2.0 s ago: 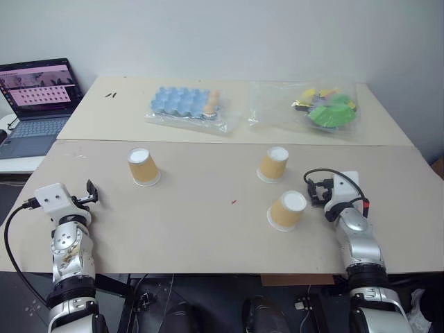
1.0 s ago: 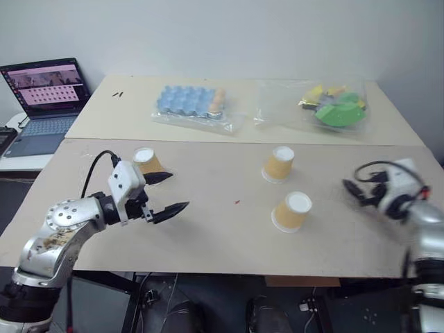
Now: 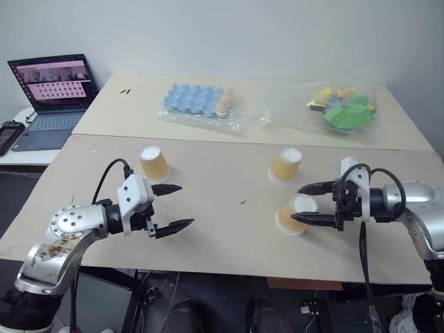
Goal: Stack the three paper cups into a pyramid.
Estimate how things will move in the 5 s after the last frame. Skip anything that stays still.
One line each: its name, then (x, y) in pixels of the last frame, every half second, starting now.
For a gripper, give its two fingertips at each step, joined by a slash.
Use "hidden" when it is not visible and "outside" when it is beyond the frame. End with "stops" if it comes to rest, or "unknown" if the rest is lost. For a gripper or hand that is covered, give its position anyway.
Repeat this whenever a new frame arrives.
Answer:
tan paper cup: (296, 214) (285, 227) (287, 229) (287, 229) (285, 228) (285, 228) (231, 201) (213, 195) (212, 193) (206, 192) (207, 194)
right gripper: (291, 216)/(298, 191) (285, 204)/(289, 196) (284, 200)/(287, 191) (296, 232)/(301, 205) (285, 237)/(293, 207) (278, 229)/(282, 207) (223, 203)/(226, 181) (213, 193)/(218, 170) (240, 187)/(249, 163) (279, 186)/(300, 174) (274, 159)/(296, 149)

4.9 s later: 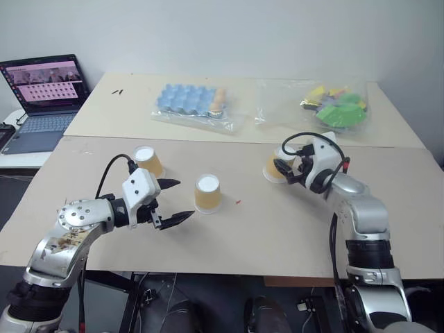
tan paper cup: (279, 164) (281, 163) (275, 174) (242, 197) (235, 195) (235, 192) stops
tan paper cup: (148, 164) (148, 164) (148, 164) (152, 164) (151, 164) (150, 164) (151, 164) (152, 164) (154, 163) (156, 161) (184, 130)
left gripper: (195, 211)/(181, 182) (193, 211)/(178, 183) (192, 213)/(177, 184) (192, 214)/(176, 185) (191, 213)/(176, 184) (191, 212)/(176, 183) (179, 201)/(160, 178) (156, 177)/(131, 164) (157, 166)/(132, 155) (165, 158)/(142, 148) (193, 127)/(173, 113)
right gripper: (274, 160)/(297, 150) (272, 154)/(292, 145) (268, 172)/(281, 155) (235, 200)/(243, 178) (228, 200)/(235, 177) (228, 196)/(234, 172) (238, 176)/(248, 153) (261, 153)/(277, 134) (258, 170)/(274, 150) (249, 198)/(263, 174) (248, 204)/(261, 180)

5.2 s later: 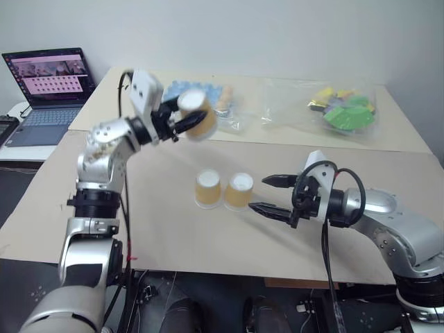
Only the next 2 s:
tan paper cup: (197, 114) (221, 156) (225, 161) (228, 163) (230, 165)
left gripper: (207, 112)/(187, 96) (230, 155)/(216, 136) (232, 148)/(220, 127) (232, 134)/(220, 111) (224, 108)/(210, 87)

